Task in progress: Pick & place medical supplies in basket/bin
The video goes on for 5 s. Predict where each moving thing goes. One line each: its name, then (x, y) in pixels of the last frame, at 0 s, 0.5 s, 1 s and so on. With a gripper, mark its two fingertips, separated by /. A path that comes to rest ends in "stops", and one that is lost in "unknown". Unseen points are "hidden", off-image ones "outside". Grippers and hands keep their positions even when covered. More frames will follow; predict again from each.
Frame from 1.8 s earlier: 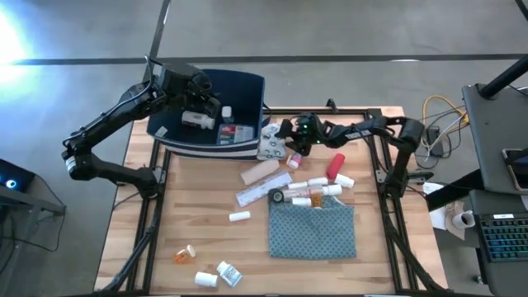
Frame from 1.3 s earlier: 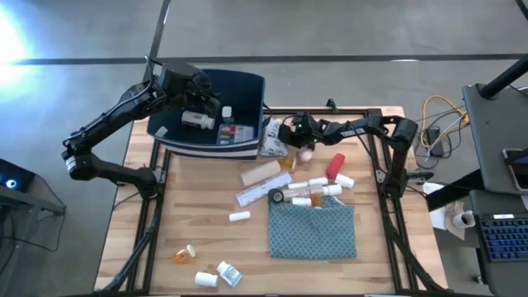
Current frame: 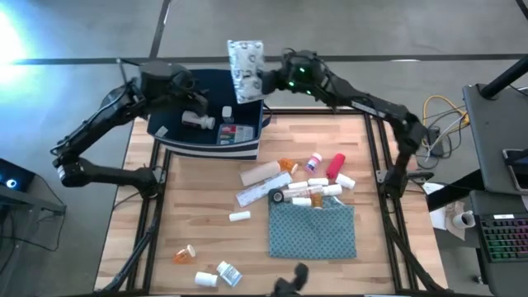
silver foil pill packet: (247, 71) (235, 111) (232, 128) (230, 135) stops
orange pill bottle with white cap: (184, 255) (184, 255) (184, 255) (184, 255) (184, 255) hidden hidden hidden (195, 175) (187, 134) (193, 108)
robot's left gripper: (200, 81)/(210, 89) (191, 88)/(201, 96) (194, 129)/(199, 138) (189, 188)/(191, 199) (187, 237)/(190, 247) (180, 258)/(183, 269) (185, 251)/(190, 261) (185, 246)/(189, 254) (191, 225)/(194, 232) (187, 115)/(191, 120) (207, 88)/(214, 91)
robot's right gripper: (259, 75)/(261, 74) (239, 98)/(244, 95) (251, 82)/(259, 72) (264, 87)/(272, 74) (263, 88)/(272, 75) (263, 89)/(272, 74) (264, 95)/(272, 81) (262, 94)/(271, 81) (271, 78)/(281, 66) (279, 78)/(288, 66) (279, 78)/(289, 67)

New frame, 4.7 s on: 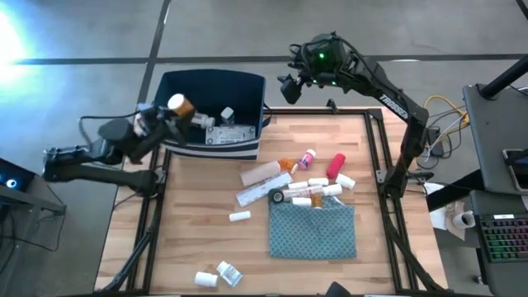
orange pill bottle with white cap: (182, 106) (201, 109) (221, 112) (217, 118) (216, 119) (216, 119) (216, 119) hidden hidden (216, 119) (216, 119)
robot's left gripper: (192, 103)/(197, 108) (210, 87)/(218, 93) (213, 86)/(221, 97) (201, 92)/(212, 105) (197, 108)/(206, 121) (197, 119)/(204, 132) (209, 123)/(216, 136) (232, 136)/(238, 148) (230, 126)/(236, 138) (194, 114)/(198, 125) (185, 114)/(189, 124)
robot's right gripper: (279, 78)/(288, 66) (282, 83)/(292, 72) (282, 95)/(291, 83) (287, 103)/(296, 90) (286, 115)/(293, 102) (286, 117)/(292, 105) (284, 114)/(290, 101) (288, 125)/(292, 111) (292, 131)/(295, 117) (294, 161)/(294, 148) (276, 174)/(273, 161)

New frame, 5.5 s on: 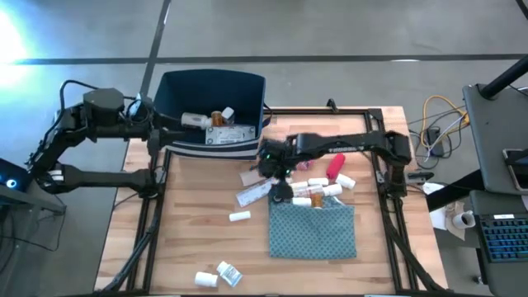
long flat printed box: (264, 189) (264, 189) (264, 189) (264, 189) (265, 188) (266, 188) (271, 167) (243, 92) (233, 96) (238, 109) (243, 122)
teal dotted fabric pouch: (312, 229) (312, 229) (312, 229) (312, 229) (312, 229) (312, 229) (315, 240) stops
clear tube with red print: (302, 194) (302, 194) (302, 194) (302, 194) (303, 193) (304, 193) (308, 203) stops
robot's left gripper: (182, 122)/(186, 133) (180, 125)/(184, 137) (179, 126)/(183, 138) (179, 126)/(184, 138) (180, 126)/(184, 138) (179, 126)/(183, 138) (179, 126)/(183, 138) (181, 125)/(184, 137) (182, 128)/(185, 140) (186, 133)/(190, 144) (186, 130)/(190, 142)
robot's right gripper: (269, 192)/(267, 179) (260, 201)/(256, 186) (258, 205)/(252, 187) (256, 193)/(254, 175) (256, 198)/(256, 180) (259, 192)/(260, 184) (257, 166)/(259, 161) (232, 86)/(235, 83) (221, 86)/(227, 81) (223, 88)/(232, 78) (260, 139)/(266, 127)

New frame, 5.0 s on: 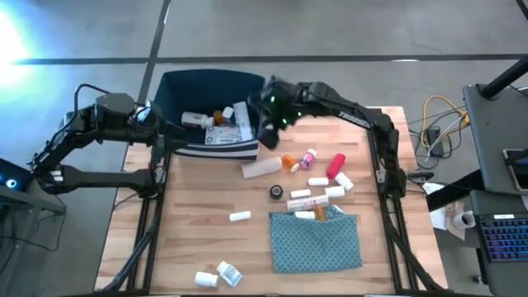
large pale pink cylinder: (262, 167) (262, 167) (262, 167) (262, 167) (262, 167) (262, 167) (262, 167) (260, 167) (258, 167) (256, 167) (248, 142)
robot's left gripper: (186, 130)/(190, 142) (186, 130)/(190, 142) (187, 129)/(189, 143) (187, 129)/(189, 144) (187, 129)/(190, 142) (187, 130)/(190, 142) (187, 130)/(190, 142) (187, 130)/(190, 142) (193, 128)/(197, 139) (199, 129)/(203, 140) (198, 129)/(202, 139)
robot's right gripper: (260, 139)/(266, 127) (286, 180)/(290, 167) (297, 193)/(304, 181) (287, 197)/(296, 188) (283, 200)/(291, 189) (283, 199)/(289, 186) (272, 176)/(277, 157) (268, 171)/(268, 152) (270, 168)/(274, 151) (264, 172)/(266, 156) (269, 167)/(270, 161)

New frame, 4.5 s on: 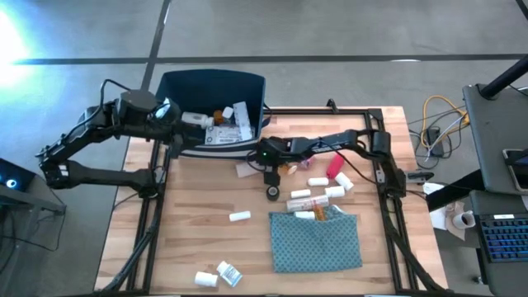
large pale pink cylinder: (256, 167) (248, 142) (241, 118) (233, 93) (219, 111) (224, 125) stops
robot's left gripper: (199, 129)/(203, 140) (198, 129)/(202, 139) (198, 129)/(202, 140) (198, 128)/(201, 139) (191, 129)/(193, 140) (199, 133)/(202, 143) (187, 180)/(186, 192) (176, 227)/(173, 242) (186, 251)/(186, 268) (203, 269)/(200, 288) (206, 274)/(204, 288)
robot's right gripper: (264, 172)/(266, 156) (269, 167)/(270, 161) (276, 156)/(277, 152) (241, 109)/(243, 106) (230, 114)/(238, 105) (256, 128)/(264, 114) (278, 142)/(287, 130) stops

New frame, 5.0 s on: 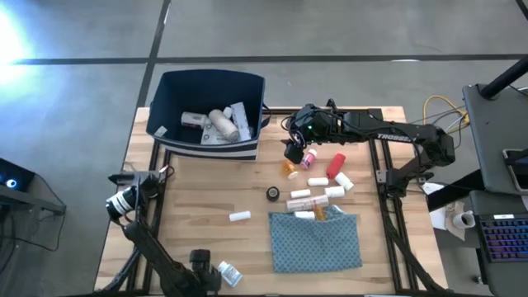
plain white pill bottle: hidden hidden hidden (205, 108) (206, 114) (207, 121) stops
robot's left gripper: (206, 274)/(204, 288) (194, 239)/(195, 248) (186, 99)/(194, 102) (194, 96)/(202, 104) (196, 172)/(197, 181) (221, 246)/(221, 255) (235, 258)/(232, 273) (235, 269)/(229, 287) (230, 268)/(223, 286) (234, 262)/(229, 280) (234, 262)/(230, 280)
robot's right gripper: (282, 140)/(288, 127) (289, 130)/(295, 117) (290, 126)/(297, 114) (286, 135)/(294, 125) (284, 141)/(289, 129) (286, 155)/(288, 143) (291, 155)/(292, 143) (291, 154)/(292, 142) (289, 154)/(291, 142) (287, 152)/(288, 140) (286, 150)/(288, 138)

